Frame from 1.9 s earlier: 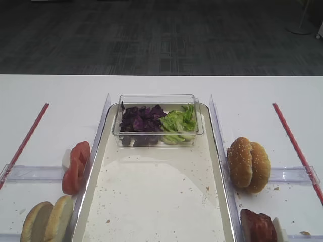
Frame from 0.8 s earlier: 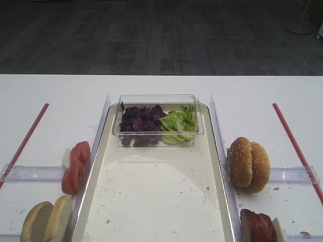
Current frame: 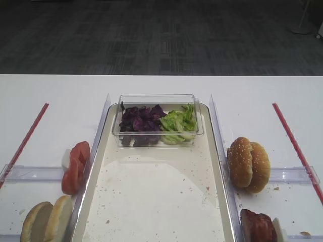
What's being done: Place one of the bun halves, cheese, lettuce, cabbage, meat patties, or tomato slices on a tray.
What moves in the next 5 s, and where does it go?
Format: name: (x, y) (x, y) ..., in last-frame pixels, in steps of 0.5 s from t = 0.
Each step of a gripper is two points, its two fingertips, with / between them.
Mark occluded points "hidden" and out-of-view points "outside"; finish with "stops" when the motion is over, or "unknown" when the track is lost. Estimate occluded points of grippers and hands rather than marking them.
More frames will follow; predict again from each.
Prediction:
robot's left gripper: outside outside outside outside/(28, 217) outside outside (48, 226)/(81, 234) (57, 227)/(86, 235) (55, 226)/(80, 232) (58, 226)/(75, 231) (54, 223)/(64, 226)

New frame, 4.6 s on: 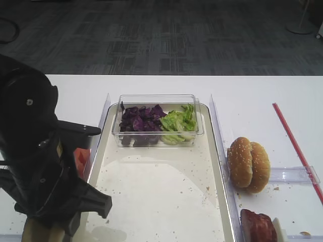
plain bun half: (60, 222) (54, 223) (53, 223) (58, 217) (73, 188) (88, 179) (127, 187) (138, 187) (150, 188) (151, 187) (148, 186)
robot's left gripper: (57, 226)/(73, 230) (54, 223)/(63, 225) (55, 223)/(59, 224) (62, 207)/(66, 208) (73, 177)/(77, 178) (87, 168)/(91, 170) (125, 177)/(129, 178) (147, 181)/(150, 181) (149, 180)/(152, 180) (156, 177)/(158, 176) (146, 179)/(148, 178)

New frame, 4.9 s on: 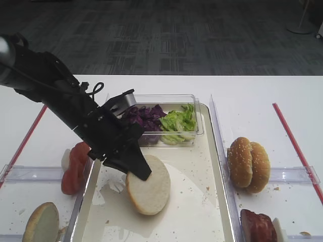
plain bun half: (148, 185) (148, 191) (149, 194) (150, 193) (152, 193) stops
robot's left gripper: (147, 178)/(149, 178) (145, 181)/(147, 181) (145, 188)/(147, 188) (144, 187)/(148, 186) (142, 184)/(151, 182) (138, 185)/(152, 182) (129, 171)/(143, 170) (137, 135)/(152, 135) (119, 126)/(135, 132) (110, 123)/(126, 131) (84, 114)/(100, 121)

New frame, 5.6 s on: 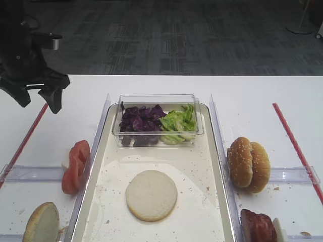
robot's left gripper: (32, 106)/(54, 109) (19, 104)/(42, 107) (3, 92)/(28, 95) outside outside outside outside outside stops

